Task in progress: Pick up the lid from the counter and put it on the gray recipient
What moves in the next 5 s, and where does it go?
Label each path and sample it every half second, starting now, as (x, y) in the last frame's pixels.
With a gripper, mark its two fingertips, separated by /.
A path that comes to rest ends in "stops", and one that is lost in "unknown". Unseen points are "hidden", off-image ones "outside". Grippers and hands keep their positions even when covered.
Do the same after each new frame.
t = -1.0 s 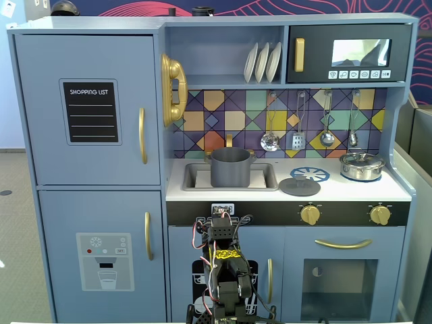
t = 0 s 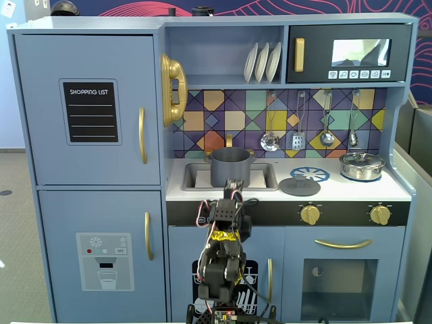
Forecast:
gray pot lid: (300, 186) (300, 186) (300, 186) (300, 186) (300, 186) (300, 184) (301, 179) (302, 173) (265, 140) (235, 139) (228, 145)
black robot gripper: (231, 213)/(238, 213) (246, 187)/(260, 189) (265, 173)/(283, 174) (282, 176)/(300, 178) (290, 180)/(306, 183) (295, 179)/(308, 182) (296, 173)/(306, 175) (298, 167)/(304, 169) (261, 135)/(268, 136) (232, 134)/(239, 135) (225, 140)/(231, 140)

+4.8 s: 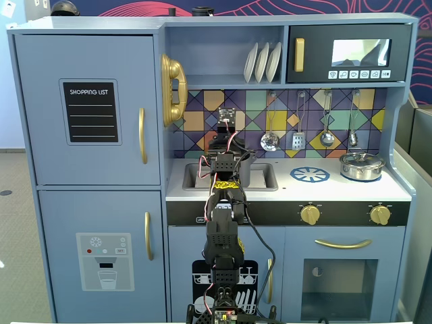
gray pot lid: (227, 143) (229, 147) (230, 151) stops
black robot gripper: (224, 138)/(231, 138) (225, 142)/(232, 142) (227, 146)/(233, 146) (227, 147)/(234, 147) (226, 148)/(236, 148) (221, 146)/(235, 147) (217, 154)/(233, 154) (221, 182)/(233, 183) (222, 215)/(230, 216) (223, 226)/(229, 226) (222, 231)/(228, 231)

